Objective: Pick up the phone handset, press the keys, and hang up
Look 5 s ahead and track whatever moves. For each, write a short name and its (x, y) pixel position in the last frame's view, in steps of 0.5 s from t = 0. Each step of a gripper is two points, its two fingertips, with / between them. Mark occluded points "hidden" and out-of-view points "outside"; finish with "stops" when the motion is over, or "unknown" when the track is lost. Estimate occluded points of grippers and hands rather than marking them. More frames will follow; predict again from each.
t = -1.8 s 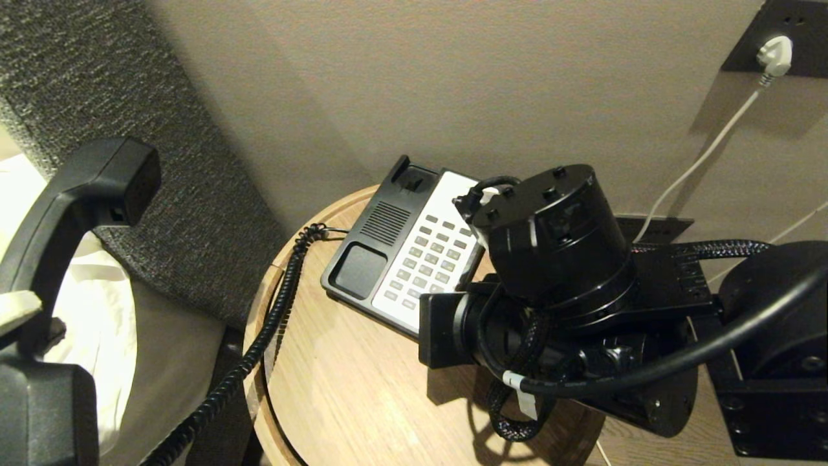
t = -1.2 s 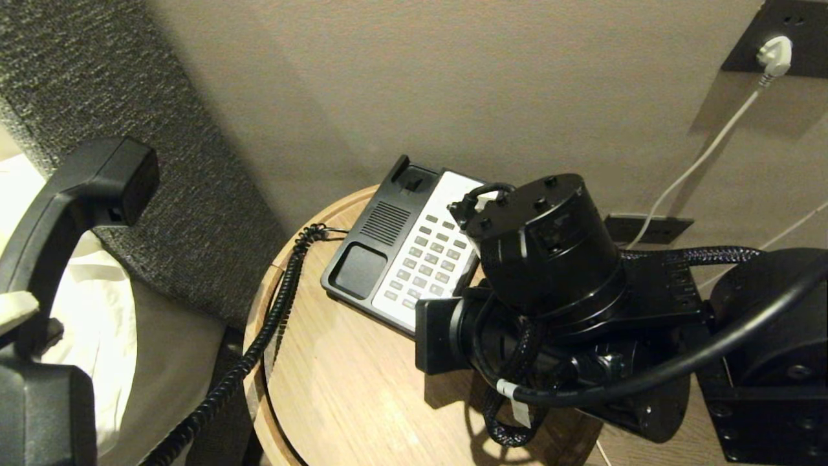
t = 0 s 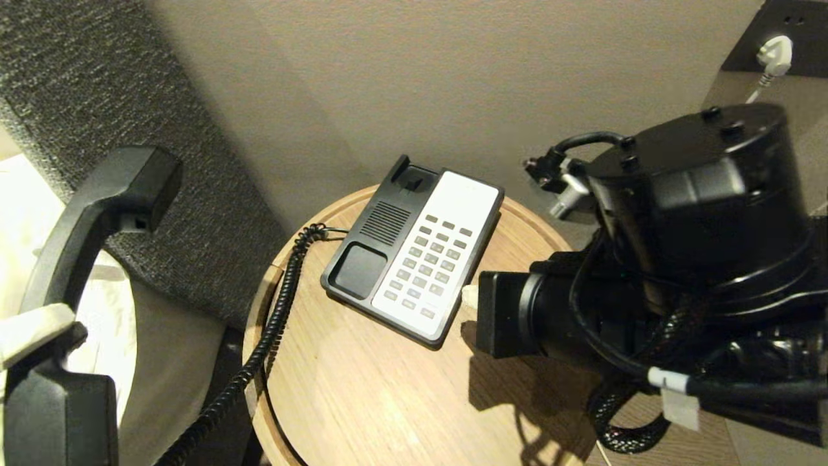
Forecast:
black phone handset: (78, 307) (164, 270) (292, 223) (378, 217) (379, 220) stops
robot's left gripper: (73, 324)/(60, 309) (135, 273)/(146, 267) (285, 224)/(312, 234) (354, 217)/(383, 228) (359, 208)/(387, 218) (360, 221)/(387, 232) (358, 230)/(384, 241) (346, 222)/(397, 242) (320, 198)/(387, 218) (266, 209)/(268, 209) (90, 326)/(94, 325)
robot's right gripper: (468, 293)/(470, 293) (533, 266)/(535, 266) (578, 254)/(580, 254) (629, 236)/(631, 237) (646, 241)/(647, 241) (645, 240)/(647, 240) (644, 239)/(646, 240) (643, 241)/(644, 242) (644, 258)/(646, 258) (650, 278)/(651, 279) (657, 269)/(659, 270)

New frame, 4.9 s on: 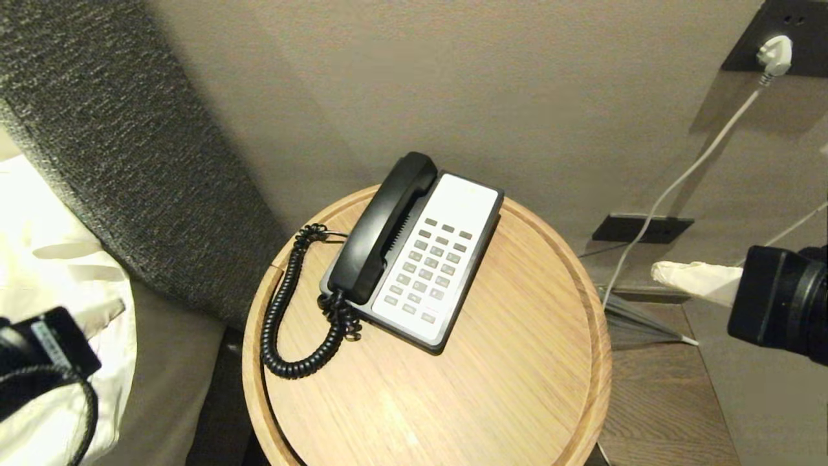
robot's left gripper: (114, 302)/(118, 301) outside outside outside stops
robot's right gripper: (655, 269)/(657, 270) (673, 266)/(675, 266) (687, 265)/(689, 265) (688, 267)/(690, 268) (685, 276)/(687, 277) (690, 276)/(691, 277) (674, 270)/(676, 271) (599, 275)/(601, 275) (474, 292)/(476, 292) (435, 314)/(437, 314) (433, 318)/(435, 318)

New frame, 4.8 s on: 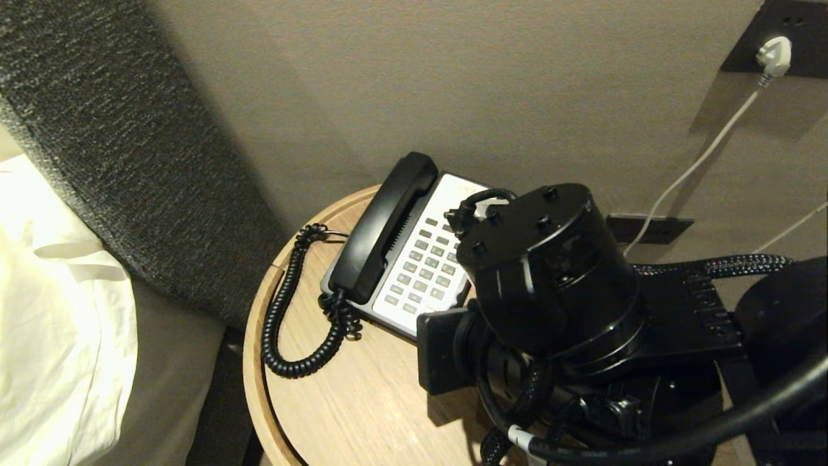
robot's right gripper: (433, 319)/(435, 319) (433, 315)/(435, 314) (433, 315)/(435, 315) (435, 309)/(437, 308) (455, 268)/(458, 268) (563, 246)/(565, 246) (769, 302)/(771, 302) outside outside outside outside

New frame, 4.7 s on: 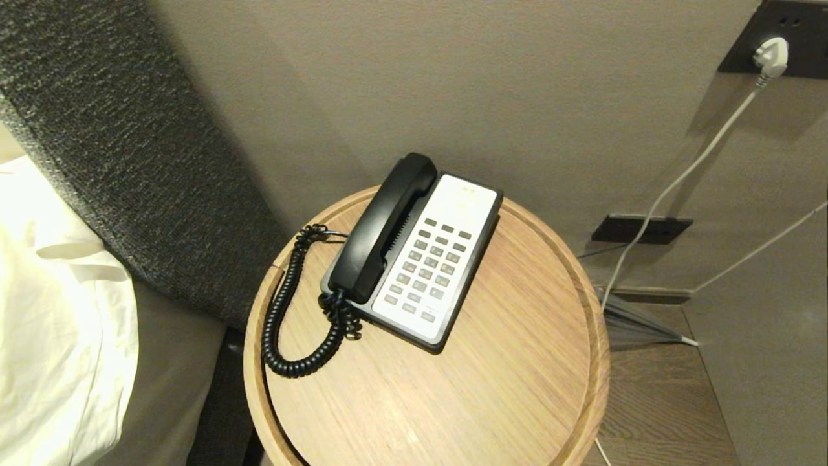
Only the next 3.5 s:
black phone handset: (380, 227) (380, 227) (380, 227) (383, 230) (386, 239) (390, 251) (392, 261) (393, 269)
telephone base with white keypad: (414, 256) (414, 256) (414, 256) (414, 258) (415, 263) (416, 272) (417, 280) (418, 287)

